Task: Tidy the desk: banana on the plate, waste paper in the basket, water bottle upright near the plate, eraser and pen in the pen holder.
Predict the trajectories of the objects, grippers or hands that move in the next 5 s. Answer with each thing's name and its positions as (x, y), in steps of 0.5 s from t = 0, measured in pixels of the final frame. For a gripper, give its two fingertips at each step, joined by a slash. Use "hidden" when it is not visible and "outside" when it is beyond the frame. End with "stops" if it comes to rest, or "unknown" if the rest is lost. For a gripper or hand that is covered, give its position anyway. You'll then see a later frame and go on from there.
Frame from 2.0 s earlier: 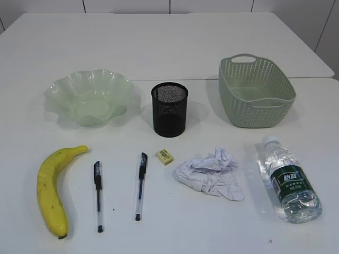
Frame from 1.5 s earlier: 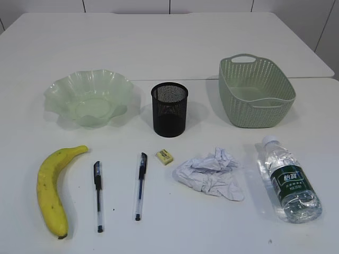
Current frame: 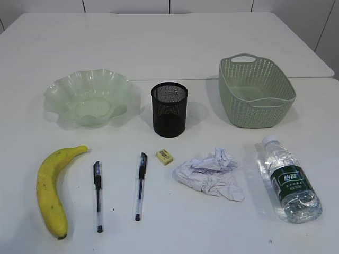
robot's left gripper: outside outside outside outside outside outside outside outside outside/(22, 123) (29, 145)/(58, 146) (32, 160)/(60, 163)

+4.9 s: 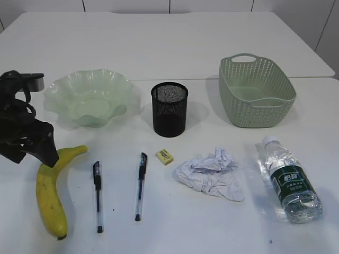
yellow banana: (51, 188) (51, 188) (51, 188) (51, 188) (51, 188) (51, 188) (52, 189) (48, 192) (50, 159) (57, 116) (68, 83)
robot's left gripper: (31, 158)/(59, 161) (35, 167)/(62, 170) (36, 169)/(64, 172) (40, 176)/(67, 179) (41, 174)/(68, 176) (42, 174)/(69, 177) (42, 178)/(69, 180) (49, 181)/(61, 182) (48, 178)/(59, 179) (63, 97)/(73, 98) (65, 44)/(75, 45)

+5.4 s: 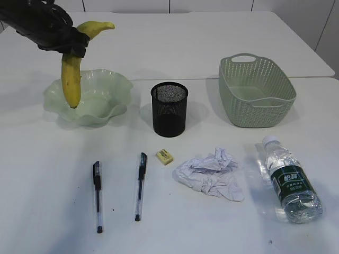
yellow banana: (75, 60) (79, 69) (91, 82) (97, 87) stops
robot's left gripper: (72, 49)/(82, 51) (77, 62)/(89, 64) (76, 63)/(90, 65) (78, 69)/(91, 72) (70, 59)/(85, 62) (64, 50)/(79, 53) (56, 65)/(71, 69) (53, 63)/(68, 68) (52, 66)/(67, 70) stops
robot's right gripper: outside outside outside outside (317, 139)/outside (276, 157)/(300, 151) (248, 143)/(263, 129) (230, 144)/(239, 127) (217, 128)/(228, 116) (230, 153)/(236, 133) (228, 166)/(228, 141)

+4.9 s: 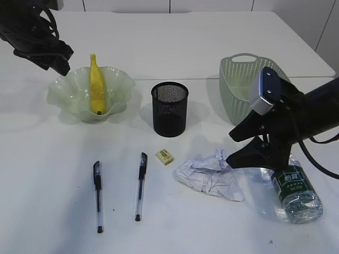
crumpled white paper: (210, 175) (210, 175) (210, 176) (211, 173) (209, 171) (202, 172) (197, 157) (192, 111) (217, 58) (241, 37) (262, 59)
robot's right gripper: (228, 163)/(230, 140) (220, 168)/(219, 142) (213, 180)/(212, 154) (211, 175)/(212, 153) (206, 163)/(207, 152) (205, 162)/(205, 162) (201, 152)/(201, 152) (199, 103)/(199, 103) (219, 42)/(219, 42) (254, 30)/(254, 30) (269, 50)/(269, 50)

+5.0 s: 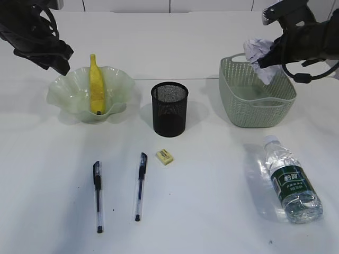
crumpled white paper: (262, 59) (259, 71) (258, 98) (257, 103) stops
robot's left gripper: (52, 66)/(67, 70) (52, 66)/(67, 71) (52, 66)/(67, 71) (54, 60)/(69, 65) (57, 58)/(72, 62) (59, 60)/(74, 63) (58, 66)/(74, 69) (57, 72)/(72, 75) (56, 74)/(71, 77) stops
robot's right gripper: (269, 50)/(269, 50) (265, 64)/(266, 63) (260, 67)/(275, 60) (283, 38)/(302, 31) (280, 34)/(301, 28) (285, 88)/(307, 86) (283, 126)/(302, 124) (266, 125)/(283, 125) (254, 124)/(280, 124) (263, 139)/(290, 136) (273, 141)/(300, 136)

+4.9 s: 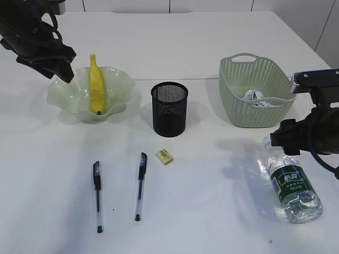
robot's right gripper: (273, 140)/(301, 136) (269, 152)/(295, 147) (260, 145)/(285, 140) (256, 121)/(281, 117) (258, 124)/(282, 120) (260, 143)/(284, 138) (261, 162)/(284, 158) (260, 164)/(284, 160) (255, 139)/(278, 135) (251, 116)/(274, 111) (252, 106)/(276, 107)

